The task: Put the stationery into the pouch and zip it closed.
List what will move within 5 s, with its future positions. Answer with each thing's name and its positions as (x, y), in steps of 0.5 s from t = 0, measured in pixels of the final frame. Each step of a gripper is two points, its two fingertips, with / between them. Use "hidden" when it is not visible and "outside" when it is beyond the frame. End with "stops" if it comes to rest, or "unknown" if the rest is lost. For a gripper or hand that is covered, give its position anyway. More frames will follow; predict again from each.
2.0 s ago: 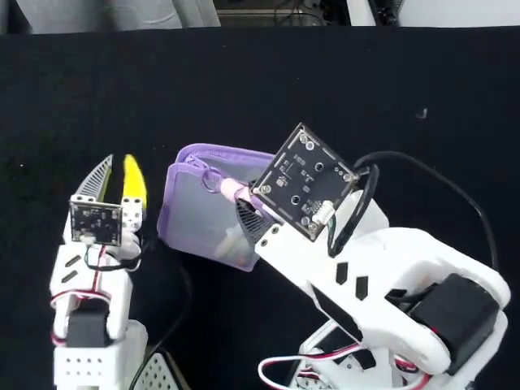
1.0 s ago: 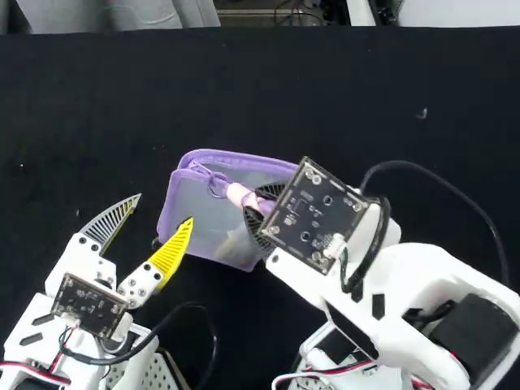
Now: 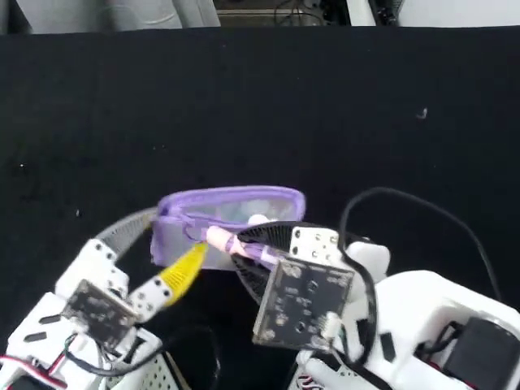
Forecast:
purple mesh zipper pouch: (226, 227) (236, 232) (226, 234) (216, 236) (206, 231) (195, 211) (195, 187) (203, 187) (214, 192) (213, 186) (211, 180)
left gripper: (160, 208)/(206, 242) (189, 241)/(231, 283) (180, 235)/(221, 273) (171, 229)/(212, 263) (166, 224)/(197, 245) (168, 214)/(182, 220) (178, 198)/(187, 204) (191, 198)/(199, 205) (200, 202)/(207, 209) stops
right gripper: (232, 253)/(238, 236) (246, 266)/(251, 246) (245, 266)/(249, 247) (243, 266)/(247, 247) (242, 267)/(245, 248) (248, 268)/(252, 248) (256, 268)/(262, 249) (264, 236)/(273, 217) (281, 162)/(292, 147) (286, 131)/(298, 116) (288, 101)/(301, 87)

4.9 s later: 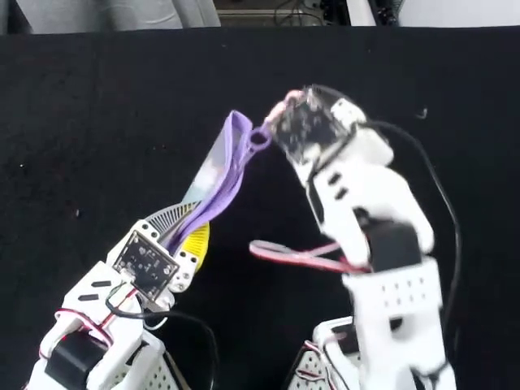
purple mesh zipper pouch: (211, 181) (213, 178) (218, 175) (219, 174) (219, 172) (267, 214) (275, 253) stops
left gripper: (201, 202)/(207, 207) (199, 201)/(206, 205) (200, 201)/(208, 204) (201, 196)/(210, 201) (202, 192)/(212, 197) (173, 189)/(218, 205) (115, 172)/(158, 173) (85, 183)/(99, 181) (86, 201)/(96, 200) (86, 219)/(93, 219) (102, 224)/(107, 224)
right gripper: (290, 106)/(304, 91) (281, 89)/(294, 77) (276, 83)/(289, 74) (322, 67)/(344, 61) (368, 52)/(398, 49) (376, 52)/(402, 50) (386, 54)/(409, 52) (401, 74)/(421, 73) (396, 137)/(413, 136) (391, 201)/(405, 199) (366, 208)/(378, 206)

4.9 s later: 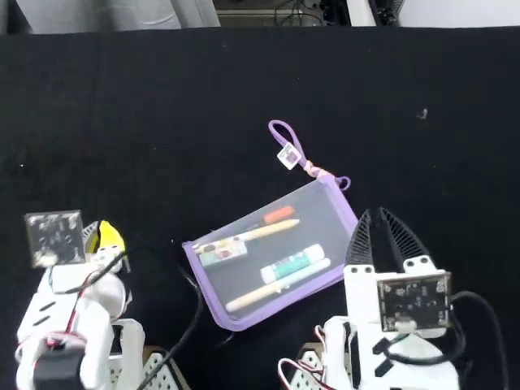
left gripper: (98, 221)/(104, 221) (115, 236)/(121, 236) (119, 254)/(124, 254) stops
right gripper: (368, 209)/(380, 207) (358, 204)/(370, 202) (338, 225)/(349, 222) (333, 247)/(344, 243) (363, 259)/(375, 259) (381, 263)/(391, 264) stops

